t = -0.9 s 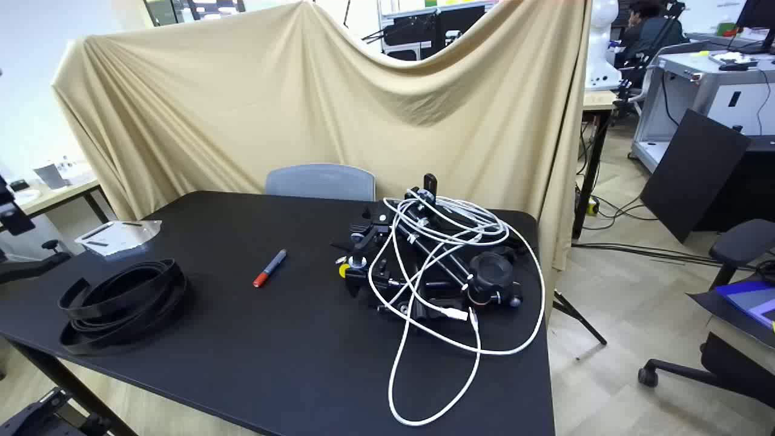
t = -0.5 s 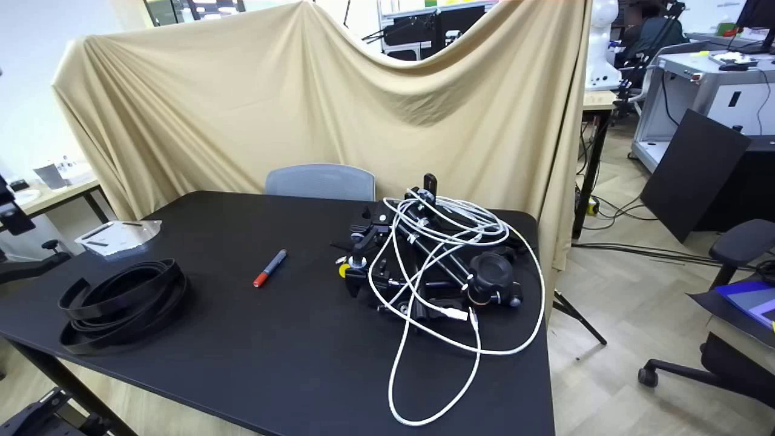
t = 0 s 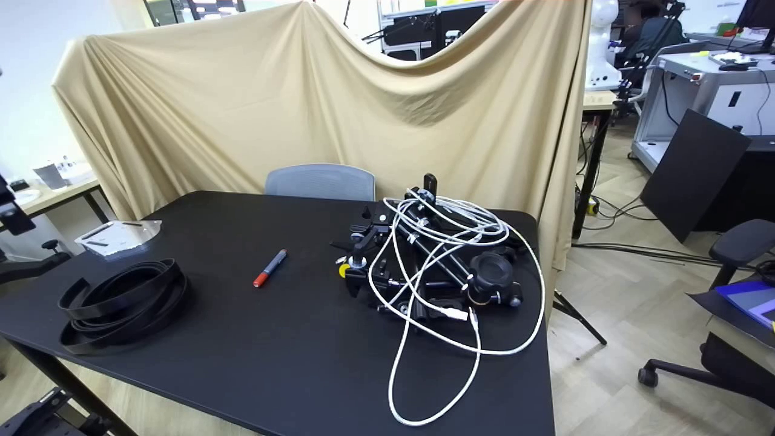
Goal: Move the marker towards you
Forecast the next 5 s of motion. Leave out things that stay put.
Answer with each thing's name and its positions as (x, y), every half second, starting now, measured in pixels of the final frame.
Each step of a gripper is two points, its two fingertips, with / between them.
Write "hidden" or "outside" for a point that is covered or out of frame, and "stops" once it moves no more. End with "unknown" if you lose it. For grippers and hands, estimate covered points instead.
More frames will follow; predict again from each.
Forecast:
gray marker with red cap: (270, 269) (270, 269) (270, 269) (270, 269) (270, 269) (270, 269) (270, 269) (270, 269) (270, 269) (271, 268) (255, 254)
gripper: (26, 228)/(22, 222) (105, 213)/(96, 205) (210, 214)/(188, 207) (236, 211)/(204, 209) (247, 221)/(214, 220) (281, 241)/(248, 240) (283, 249)/(252, 248) (284, 260)/(258, 258) (282, 263)/(271, 262) (281, 262)/(275, 262) (269, 249)/(263, 248)

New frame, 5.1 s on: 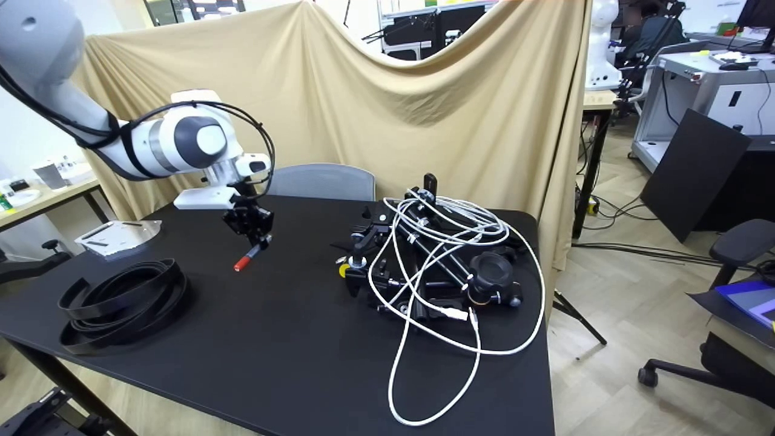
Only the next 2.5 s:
gray marker with red cap: (253, 252) (223, 268) (214, 299) (225, 304) (235, 309) (243, 312)
gripper: (266, 247)/(259, 247) (237, 263)/(230, 262) (232, 294)/(226, 292) (251, 303)/(247, 299) (258, 312)/(253, 302) (259, 310)/(251, 289)

